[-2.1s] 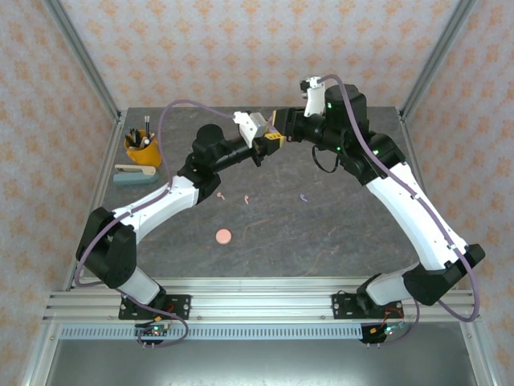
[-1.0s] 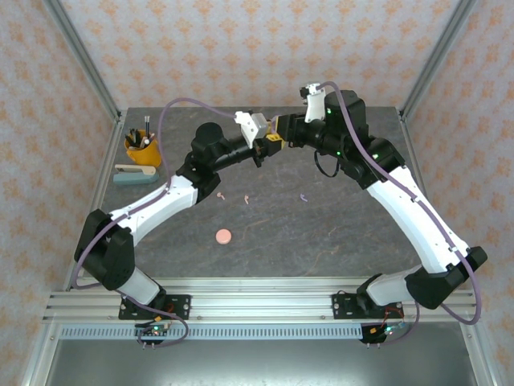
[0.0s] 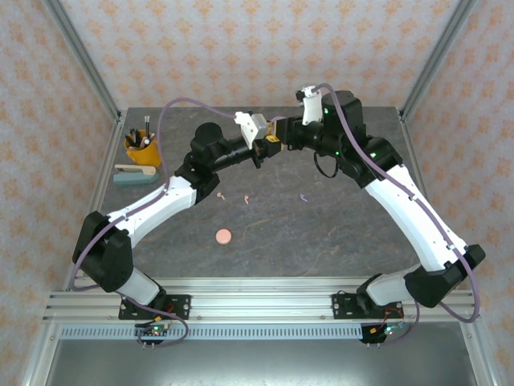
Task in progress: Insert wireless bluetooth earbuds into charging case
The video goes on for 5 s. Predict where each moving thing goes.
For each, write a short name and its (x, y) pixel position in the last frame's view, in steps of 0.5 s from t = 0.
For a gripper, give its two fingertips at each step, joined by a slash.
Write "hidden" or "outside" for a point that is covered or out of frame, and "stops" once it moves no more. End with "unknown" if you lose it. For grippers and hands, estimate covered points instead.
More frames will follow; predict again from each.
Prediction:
purple charging case: (275, 126) (276, 128) (277, 130) (268, 135) (260, 140) (256, 141) (255, 141) (256, 142) (256, 142) (258, 145) (260, 146)
purple earbud: hidden hidden (275, 133) (266, 138) (257, 143) (253, 144) (252, 145) (253, 145) (253, 146) (256, 147) (257, 148)
left gripper: (285, 135)/(279, 123) (285, 136)/(279, 125) (286, 138)/(279, 126) (278, 143)/(271, 131) (269, 147)/(263, 136) (266, 148)/(260, 137) (266, 148)/(259, 137) (266, 149)/(259, 138) (266, 149)/(259, 138) (267, 151)/(261, 141) (269, 152)/(263, 142)
right gripper: (274, 133)/(274, 129) (279, 128)/(279, 124) (283, 122)/(284, 118) (292, 150)/(294, 147) (297, 185)/(307, 185) (296, 196)/(311, 198) (296, 198)/(308, 200) (298, 201)/(306, 203) (299, 202)/(305, 203) (298, 201)/(304, 203) (296, 186)/(299, 185)

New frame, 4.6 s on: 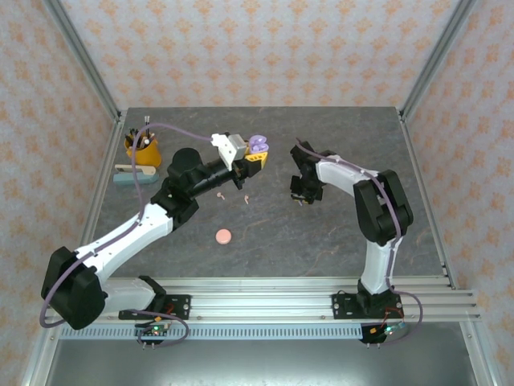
purple charging case: (259, 146) (260, 146) (262, 138) (266, 134) (272, 130) (275, 123) (278, 124) (279, 126) stops
purple earbud: (256, 148) (258, 148) (259, 142) (264, 136) (269, 133) (272, 126) (275, 127) (276, 129) stops
purple earbud: (300, 202) hidden hidden hidden (296, 116) (289, 121) (286, 125) (284, 128) stops
left gripper: (267, 152)/(262, 142) (269, 152)/(263, 142) (271, 146)/(265, 134) (277, 141)/(270, 129) (282, 138)/(275, 125) (286, 130)/(279, 119) (288, 132)/(281, 120) (290, 134)/(283, 122) stops
right gripper: (298, 201)/(304, 203) (295, 182)/(298, 181) (302, 149)/(303, 146) (302, 123)/(302, 119) (296, 115)/(295, 111) (290, 119)/(289, 115) (286, 124)/(284, 120) (285, 127)/(283, 123) (286, 130)/(284, 126) (287, 133)/(285, 129) (286, 134)/(285, 127)

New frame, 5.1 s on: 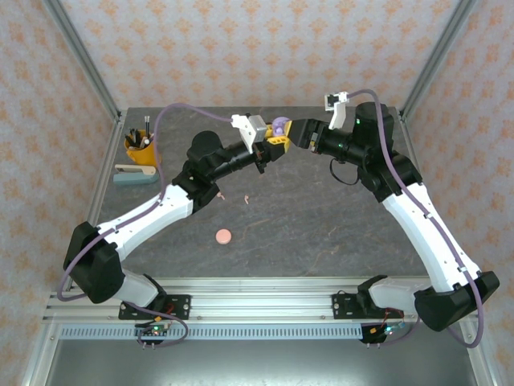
purple charging case: (281, 127) (283, 133) (286, 150) (292, 161) (298, 156) (314, 146) hidden hidden (310, 183) stops
purple earbud: (278, 131) (279, 136) (283, 154) hidden hidden hidden hidden hidden hidden hidden hidden
purple earbud: (285, 131) (288, 135) (291, 154) hidden hidden hidden hidden hidden hidden hidden hidden
left gripper: (290, 137)/(284, 124) (292, 141)/(286, 129) (293, 159)/(289, 149) (298, 168)/(294, 157) (305, 161)/(300, 150) (322, 157)/(316, 148) (325, 180)/(322, 169) (314, 186)/(312, 171) (304, 172)/(302, 156) (279, 150)/(279, 135) (230, 156)/(233, 143)
right gripper: (286, 134)/(285, 127) (296, 125)/(296, 120) (287, 135)/(288, 131) (290, 152)/(290, 148) (310, 161)/(311, 158) (329, 177)/(331, 175) (333, 187)/(334, 184) (331, 184)/(331, 181) (328, 183)/(327, 179) (309, 190)/(312, 185) (263, 206)/(283, 202)

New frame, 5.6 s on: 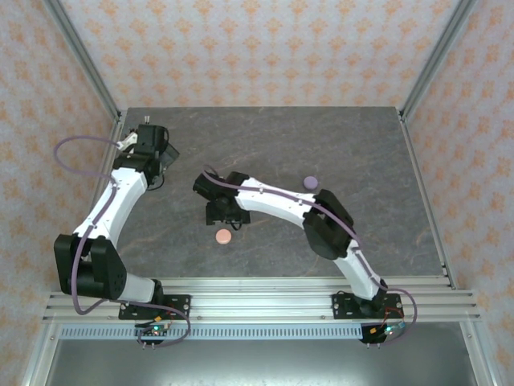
pink charging case: (223, 236) (224, 237) (228, 236) (243, 232) (257, 227) (268, 222) (273, 218) (272, 215) (271, 207) (271, 199) (271, 191)
left gripper: (172, 164)/(178, 152) (169, 165)/(176, 153) (167, 166)/(175, 154) (173, 166)/(181, 154) (179, 167)/(187, 154) (188, 181)/(205, 160) (198, 199)/(227, 168) (200, 204)/(230, 176) (211, 208)/(235, 183) (234, 202)/(247, 182) (257, 196)/(259, 180)
right gripper: (209, 225)/(247, 224) (211, 231)/(242, 230) (215, 235)/(240, 235) (231, 231)/(253, 232) (247, 226)/(266, 228) (258, 221)/(276, 224) (264, 217)/(282, 221) (265, 213)/(281, 218) (265, 203)/(279, 211) (265, 193)/(279, 205) (266, 184)/(279, 199)

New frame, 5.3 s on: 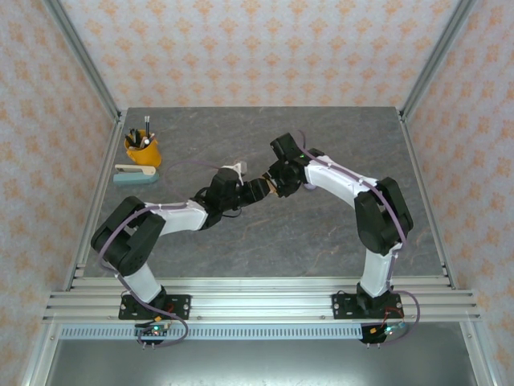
pink charging case: (271, 186) hidden hidden hidden (211, 198) (211, 198) (211, 198) (211, 197) hidden (243, 198) (254, 206)
left gripper: (271, 192)/(266, 179) (269, 187)/(265, 174) (262, 175)/(257, 163) (209, 179)/(216, 161) (167, 183)/(184, 160) (164, 187)/(182, 161) (162, 190)/(182, 162) (161, 191)/(182, 162) (161, 191)/(182, 162) (162, 188)/(185, 157) (170, 184)/(195, 154)
right gripper: (267, 178)/(279, 195) (268, 176)/(280, 196) (269, 178)/(283, 197) (238, 185)/(264, 196) (212, 192)/(248, 196) (206, 196)/(242, 196) (202, 200)/(236, 197) (200, 204)/(231, 198) (204, 204)/(224, 198) (229, 205)/(246, 198) (245, 202)/(268, 200)

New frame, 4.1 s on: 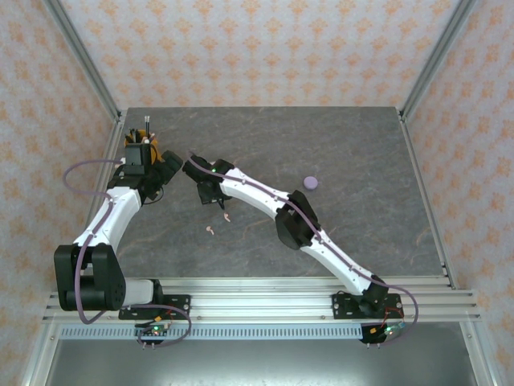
pink charging case: hidden (243, 198) (256, 208) (270, 218) (275, 222) hidden hidden hidden (274, 217) stops
left gripper: (161, 191)/(182, 162) (162, 187)/(186, 156) (172, 184)/(197, 154) (182, 180)/(208, 151) (188, 178)/(215, 149) stops
right gripper: (205, 203)/(222, 198) (235, 205)/(252, 199) (247, 202)/(272, 200) (259, 198)/(291, 202) (263, 211)/(298, 217) (254, 223)/(287, 227) (249, 231)/(280, 234) (257, 218)/(291, 225) (261, 207)/(298, 215) (258, 216)/(295, 208) (260, 221)/(293, 212)

